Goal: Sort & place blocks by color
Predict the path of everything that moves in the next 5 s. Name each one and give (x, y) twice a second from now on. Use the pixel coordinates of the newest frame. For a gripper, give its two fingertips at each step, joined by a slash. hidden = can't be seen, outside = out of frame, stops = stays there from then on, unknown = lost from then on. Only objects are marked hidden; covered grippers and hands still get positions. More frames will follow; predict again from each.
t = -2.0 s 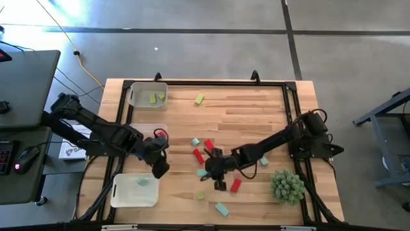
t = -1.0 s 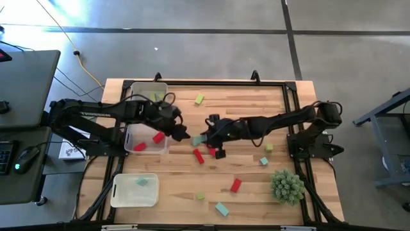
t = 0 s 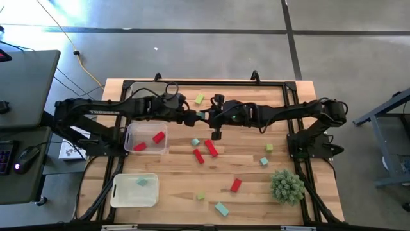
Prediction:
teal rectangular block: (200, 116) (199, 114) (195, 120) (183, 136) hidden hidden hidden hidden hidden hidden (135, 196)
robot's left gripper: (196, 116)/(201, 117) (199, 114)/(201, 115) (199, 116)/(199, 116) (185, 133)/(186, 134) (164, 166)/(164, 167) (137, 184)/(138, 185) (127, 190)/(128, 191) (128, 191)/(129, 193) (123, 192)/(126, 196) (133, 188)/(136, 193) (141, 173)/(144, 178)
robot's right gripper: (199, 118)/(200, 114) (200, 118)/(200, 113) (200, 118)/(201, 110) (200, 120)/(202, 109) (200, 120)/(202, 109) (200, 120)/(202, 109) (200, 120)/(202, 109) (201, 119)/(202, 108) (201, 119)/(202, 108) (201, 119)/(203, 108) (205, 117)/(209, 108)

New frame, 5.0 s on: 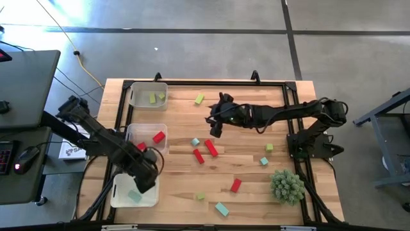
green cube: (269, 148) (269, 148) (269, 148) (269, 148) (269, 148) (269, 148) (269, 148) (269, 148) (270, 148) (270, 148) (261, 143)
robot's left gripper: (141, 173)/(144, 178) (156, 140)/(160, 143) (169, 114)/(173, 117) (173, 96)/(177, 100) (172, 90)/(175, 94) stops
robot's right gripper: (205, 117)/(209, 108) (213, 117)/(218, 109) (222, 114)/(229, 109) (237, 128)/(245, 123) (257, 136)/(265, 131) (267, 146)/(275, 141) (265, 144)/(274, 140) (264, 146)/(274, 146) (265, 148)/(275, 148) (268, 150)/(273, 150) (262, 150)/(266, 150)

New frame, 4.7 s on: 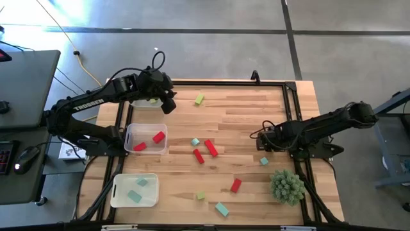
green cube: (270, 148) (255, 140) (240, 131) (235, 123) (231, 114) (223, 117) hidden hidden hidden hidden hidden
robot's left gripper: (174, 88)/(176, 93) (177, 92)/(179, 97) (180, 94)/(183, 98) (182, 95)/(185, 98) (185, 100)/(190, 102) (198, 109)/(203, 110) (200, 114)/(205, 115) (204, 116)/(209, 117) stops
robot's right gripper: (268, 150)/(272, 150) (250, 147)/(254, 147) (238, 135)/(241, 134) (233, 119)/(235, 116) (230, 119)/(232, 115) (220, 119)/(221, 115) (212, 119)/(213, 114) (212, 120)/(212, 115) stops

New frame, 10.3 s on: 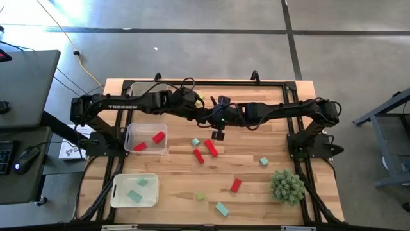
robot's left gripper: (206, 116)/(209, 117) (206, 115)/(209, 116) (200, 115)/(203, 117) (189, 105)/(193, 107) (168, 91)/(172, 92) (152, 93)/(156, 95) (149, 95)/(154, 98) (149, 93)/(156, 97) (156, 98)/(163, 102) (158, 108)/(165, 112) (160, 118)/(166, 123)
robot's right gripper: (207, 123)/(208, 118) (208, 120)/(210, 113) (209, 120)/(211, 113) (207, 111)/(209, 104) (204, 96)/(208, 89) (202, 97)/(206, 92) (202, 109)/(207, 104) (203, 123)/(210, 119) (209, 145)/(215, 139) (208, 148)/(214, 142) (210, 154)/(216, 148)

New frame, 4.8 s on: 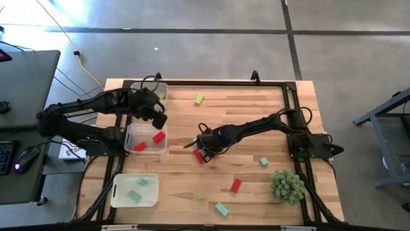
long red block: (211, 148) hidden hidden hidden (181, 126) hidden hidden hidden hidden hidden (156, 123)
robot's left gripper: (160, 114)/(166, 119) (161, 120)/(166, 125) (161, 120)/(166, 125) (164, 119)/(169, 123) (169, 113)/(174, 115) (174, 115)/(179, 117) (179, 117)/(183, 118) (181, 115)/(183, 117) (182, 115)/(182, 116) (168, 120)/(169, 121) (149, 122)/(150, 124)
robot's right gripper: (209, 152)/(215, 146) (211, 156)/(217, 151) (213, 155)/(215, 153) (196, 151)/(198, 148) (187, 135)/(189, 131) (187, 125)/(188, 122) (185, 122)/(187, 118) (185, 120)/(187, 116) (184, 120)/(187, 114) (181, 129)/(187, 120) (181, 128)/(187, 120)

